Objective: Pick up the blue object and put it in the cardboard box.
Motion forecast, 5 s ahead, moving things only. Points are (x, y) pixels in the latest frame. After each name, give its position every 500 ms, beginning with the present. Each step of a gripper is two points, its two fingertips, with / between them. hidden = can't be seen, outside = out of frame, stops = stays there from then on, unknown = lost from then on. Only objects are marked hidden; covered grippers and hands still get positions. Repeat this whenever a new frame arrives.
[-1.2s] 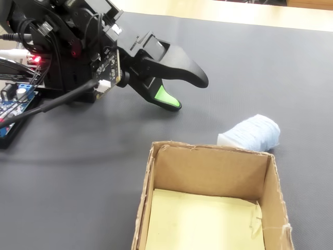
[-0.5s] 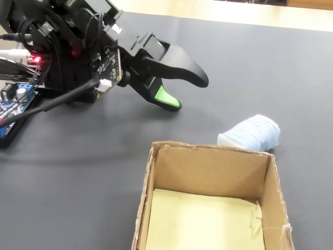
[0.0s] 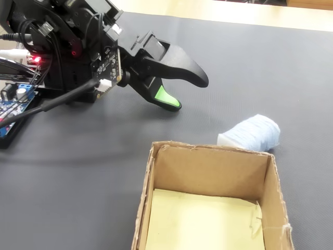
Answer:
light blue yarn-wrapped block: (250, 136) (250, 136) (250, 136) (250, 136) (250, 136) (250, 136) (250, 136) (250, 136) (252, 138) (255, 140) (257, 142)
gripper: (198, 94)/(177, 105) (198, 94)/(177, 105) (198, 94)/(177, 105) (198, 94)/(177, 105) (198, 93)/(178, 104) (199, 90)/(178, 102) (213, 76)/(193, 92) (239, 53)/(214, 70) (266, 65)/(235, 77) (270, 121)/(238, 120) (268, 147)/(244, 143)

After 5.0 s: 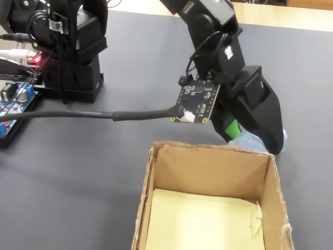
light blue yarn-wrapped block: (257, 142) (260, 130) (274, 94) (252, 141) (222, 168) (206, 225) (215, 227) stops
gripper: (268, 147)/(244, 143) (270, 141)/(253, 142) (304, 79)/(286, 92) (273, 151)/(257, 158) (250, 159)/(227, 162) (250, 147)/(224, 154) (275, 52)/(251, 81) (234, 48)/(216, 74) (208, 74)/(188, 93) (200, 85)/(178, 100) (200, 85)/(178, 101)

